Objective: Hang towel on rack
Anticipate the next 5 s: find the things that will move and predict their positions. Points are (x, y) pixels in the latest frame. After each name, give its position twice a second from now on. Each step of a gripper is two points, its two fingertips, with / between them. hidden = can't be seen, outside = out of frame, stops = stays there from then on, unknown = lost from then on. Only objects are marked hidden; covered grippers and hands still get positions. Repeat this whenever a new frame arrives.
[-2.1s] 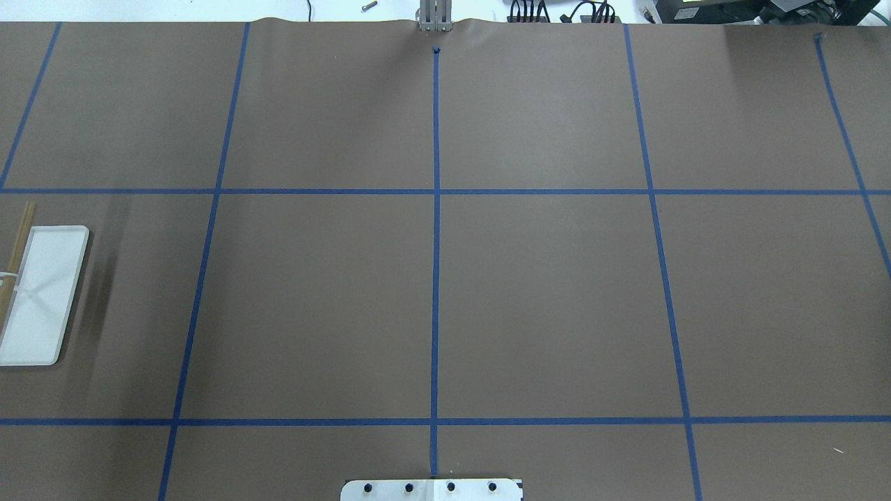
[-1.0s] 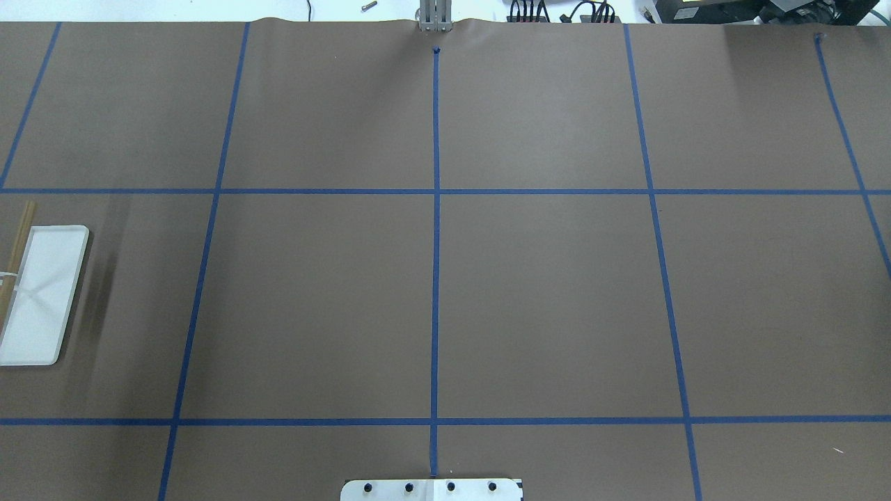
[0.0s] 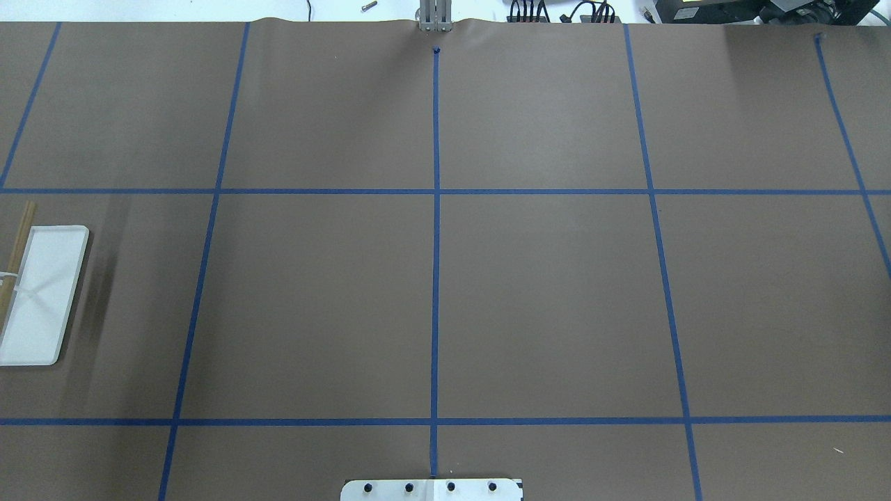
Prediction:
blue towel: hidden hidden hidden hidden hidden (872, 159) (774, 145) (658, 152) (561, 167) (493, 176) (457, 167)
robot's left gripper: outside outside outside outside outside outside (4, 115)/(48, 83) (78, 101)/(121, 63) (151, 110)/(191, 59) (249, 136)/(276, 72) (322, 162)/(335, 95)
robot's right gripper: outside outside outside outside outside outside (805, 101)/(806, 101) (679, 105)/(680, 105) (574, 122)/(576, 122) (491, 124)/(492, 124) (450, 104)/(451, 104)

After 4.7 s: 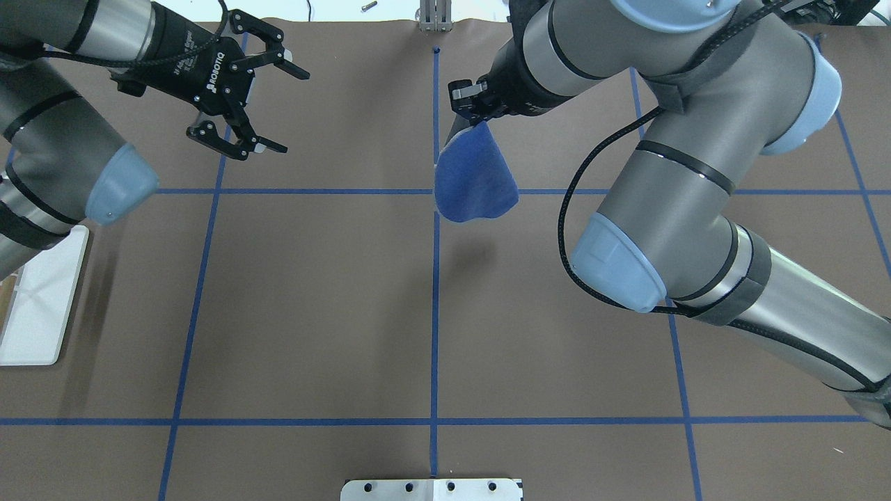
blue towel: (473, 175) (450, 163) (425, 155) (413, 155) (414, 163) (416, 171) (411, 176) (404, 178) (404, 170) (394, 167) (371, 154)
robot's left gripper: (280, 146)/(302, 80) (338, 170)/(349, 103) (360, 178)/(366, 111) (359, 174)/(364, 107) (357, 162)/(359, 95) (361, 166)/(362, 98) (367, 174)/(368, 107) (372, 177)/(373, 114) (377, 166)/(377, 134) (377, 153)/(377, 150) (365, 143)/(365, 141)
robot's right gripper: (473, 118)/(475, 118) (439, 99)/(441, 99) (407, 89)/(409, 89) (395, 92)/(397, 91) (399, 108)/(401, 107) (392, 108)/(393, 107) (382, 112)/(383, 111) (365, 114)/(367, 113) (364, 110)/(365, 109) (370, 106)/(373, 104) (400, 114)/(437, 99)

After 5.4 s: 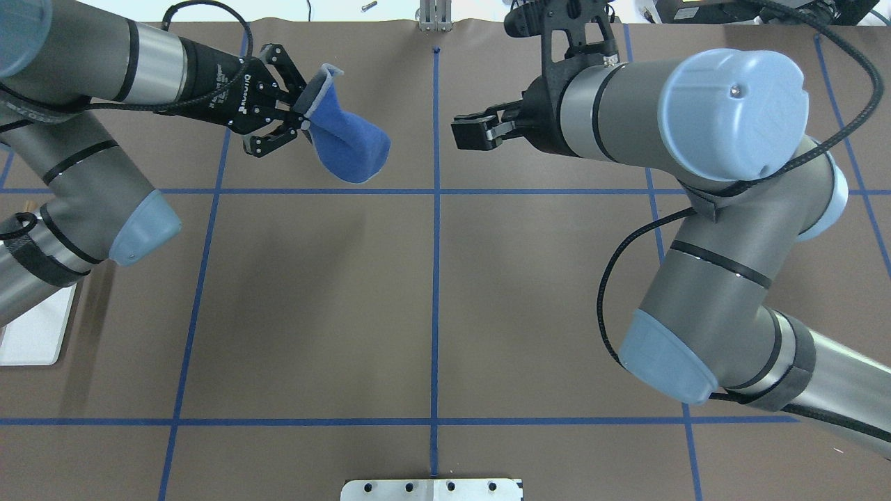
blue towel: (343, 134) (250, 141) (158, 148) (66, 155) (36, 205) (29, 243) (28, 255) stops
robot's left gripper: (327, 120)/(327, 118) (220, 143)/(221, 141) (79, 138)/(80, 137) (29, 147)/(30, 146) outside outside outside outside outside outside outside
robot's right gripper: (458, 124)/(519, 100) (556, 132)/(612, 115) (602, 139)/(654, 128) (606, 145)/(657, 135) (617, 138)/(669, 129) (650, 128)/(701, 119) (658, 125)/(710, 116) (664, 122)/(715, 113) (670, 117)/(722, 109) stops

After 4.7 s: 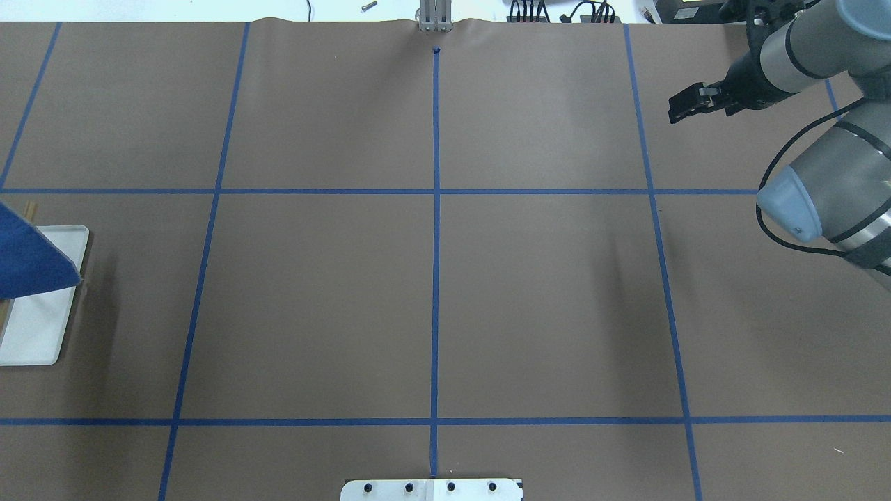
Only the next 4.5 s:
robot's right gripper: (671, 118)/(722, 111) (672, 119)/(724, 112) (678, 114)/(730, 108) (735, 111)/(786, 105) (856, 143)/outside outside outside (867, 159)/outside (836, 124)/(889, 116) (820, 127)/(873, 119)

